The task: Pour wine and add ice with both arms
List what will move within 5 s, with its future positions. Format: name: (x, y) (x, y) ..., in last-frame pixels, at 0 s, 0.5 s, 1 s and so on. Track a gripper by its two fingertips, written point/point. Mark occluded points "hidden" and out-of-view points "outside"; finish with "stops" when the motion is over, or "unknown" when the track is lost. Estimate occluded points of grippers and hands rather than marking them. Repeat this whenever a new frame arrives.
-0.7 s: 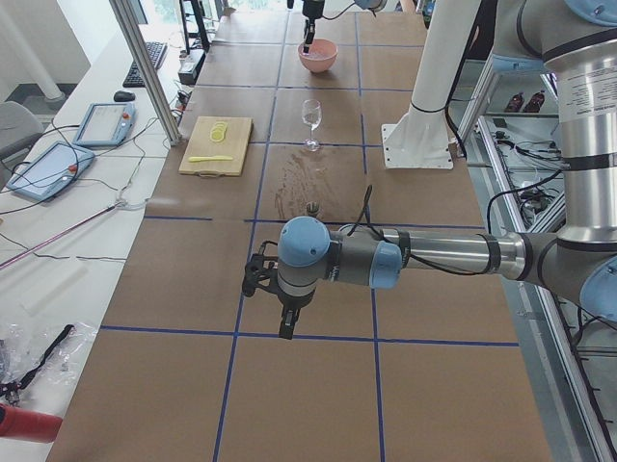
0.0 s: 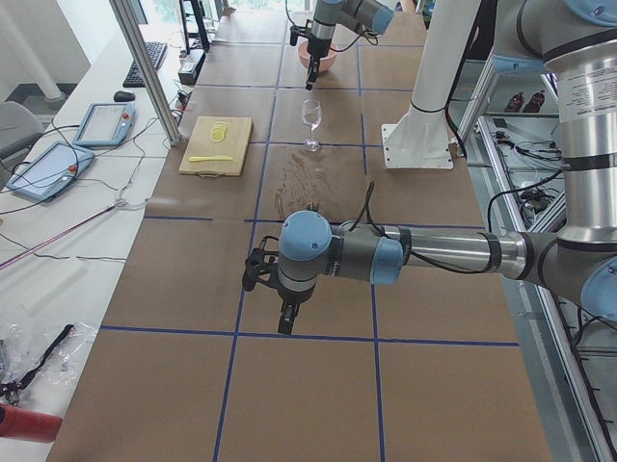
clear ice cube: (308, 89) (309, 93) (310, 98) (311, 104) (311, 117) stops
robot's right gripper: (309, 90)/(309, 87) (309, 102)/(310, 98) (310, 103)/(310, 99) (311, 104)/(311, 100) (312, 106)/(312, 93) (299, 82)/(297, 68) (287, 50)/(282, 38) (293, 25)/(286, 16) (307, 12)/(303, 4) (313, 10)/(311, 2) (314, 10)/(312, 2)

